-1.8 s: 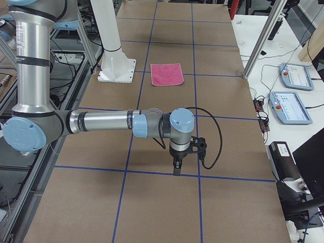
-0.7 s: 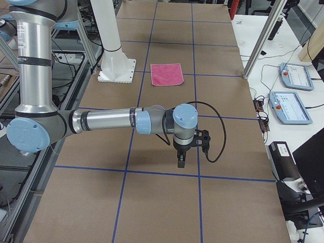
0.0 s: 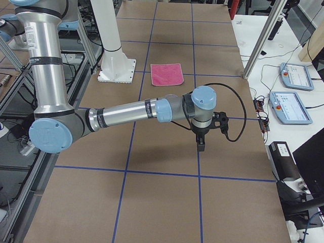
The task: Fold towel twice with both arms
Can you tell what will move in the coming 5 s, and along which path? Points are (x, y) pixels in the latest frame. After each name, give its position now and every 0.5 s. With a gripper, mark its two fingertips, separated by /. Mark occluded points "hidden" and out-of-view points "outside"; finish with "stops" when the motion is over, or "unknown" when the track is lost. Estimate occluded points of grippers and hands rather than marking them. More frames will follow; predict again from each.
robot's left gripper: outside/(188, 1) (182, 22)/(184, 25) (169, 41)/(172, 45) (157, 53)/(159, 55) (153, 57)/(156, 60) (154, 59)/(156, 62) (154, 60)/(156, 63) (153, 61)/(155, 64) (152, 62)/(153, 65) (152, 64)/(153, 67) (152, 65)/(153, 67)
robot's right gripper: (198, 131)/(199, 148) (199, 114)/(197, 129) (191, 96)/(189, 110) (180, 89)/(179, 102) (173, 82)/(171, 94) (167, 74)/(165, 86) stops

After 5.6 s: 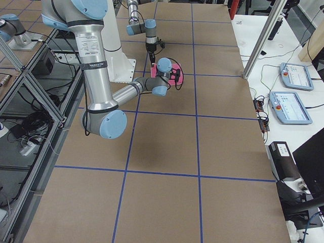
robot's right gripper: (165, 72)/(162, 84) (161, 71)/(159, 83) (158, 73)/(155, 84) (153, 75)/(150, 85) (154, 78)/(151, 86) (154, 78)/(151, 85) (154, 79)/(152, 85) (154, 79)/(152, 85) (155, 79)/(153, 84) (156, 81)/(156, 82) (156, 78)/(156, 78)

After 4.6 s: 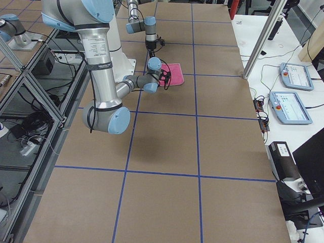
pink and grey towel: (167, 74) (169, 73) (170, 72) (171, 72) (173, 72) (174, 73) stops
robot's left gripper: (152, 64)/(152, 64) (153, 60)/(153, 60) (158, 57)/(158, 57) (164, 56)/(164, 56) (168, 59)/(168, 59) (169, 59)/(170, 60) (170, 60)/(170, 60) (171, 60)/(171, 60) (171, 60)/(171, 60) (171, 60)/(172, 60) (170, 57)/(174, 60)
robot's right gripper: (156, 81)/(156, 81) (156, 76)/(156, 76) (159, 73)/(159, 73) (165, 72)/(165, 72) (170, 75)/(170, 76) (173, 78)/(173, 78) (175, 78)/(175, 78) (176, 78)/(176, 79) (176, 79)/(176, 79) (178, 75)/(175, 81) (180, 72)/(176, 82)

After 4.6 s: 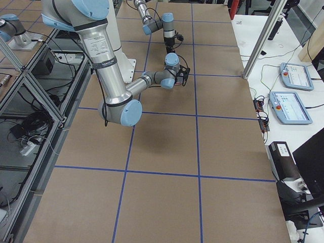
pink and grey towel: (175, 74) (175, 74) (175, 74) (175, 74) (175, 74) (175, 74) (175, 74) (175, 74) (174, 72) (168, 69) (165, 68)
robot's left gripper: (170, 59)/(172, 61) (171, 57)/(175, 59) (174, 54)/(178, 57) (175, 53)/(179, 56) (176, 53)/(180, 56) stops
robot's right gripper: (178, 74)/(175, 82) (181, 72)/(176, 82) (179, 73)/(174, 83) (177, 74)/(171, 84) (175, 75)/(170, 84) (173, 76)/(168, 84) (172, 78)/(169, 84) (171, 81)/(171, 81) (166, 74)/(166, 74) (153, 66)/(153, 66) (148, 62)/(148, 62)

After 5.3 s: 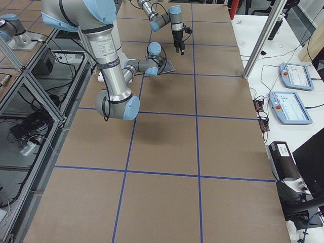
pink and grey towel: (164, 67) (166, 68) (168, 68) (172, 68) (173, 69) (174, 69) (174, 69) (174, 69) (175, 70) (176, 70) (178, 71)
robot's left gripper: (178, 52)/(182, 54) (177, 52)/(181, 54) (172, 57)/(175, 59) (167, 60)/(168, 61) (167, 57)/(171, 59) (168, 57)/(172, 60) (168, 59)/(172, 62) (170, 62)/(170, 62) (171, 63)/(171, 63) (176, 66)/(176, 66) (186, 67)/(186, 67)
robot's right gripper: (148, 61)/(148, 62) (156, 54)/(151, 62) (170, 57)/(163, 66) (174, 59)/(167, 69) (175, 59)/(168, 69) (175, 61)/(168, 70) (175, 61)/(169, 71) (176, 61)/(169, 71) (176, 62)/(169, 72) (177, 64)/(170, 73) (176, 66)/(169, 75)

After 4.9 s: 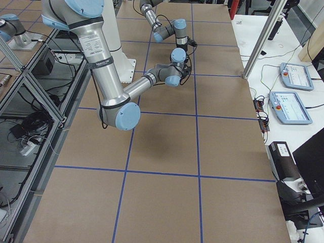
robot's left gripper: (184, 66)/(184, 66) (192, 66)/(193, 66) (195, 64)/(198, 66) (191, 63)/(196, 66) (186, 66)/(191, 69) (184, 67)/(189, 70) (184, 67)/(189, 70) (184, 67)/(188, 70) (184, 66)/(188, 70) (183, 65)/(188, 68) (180, 60)/(184, 63)

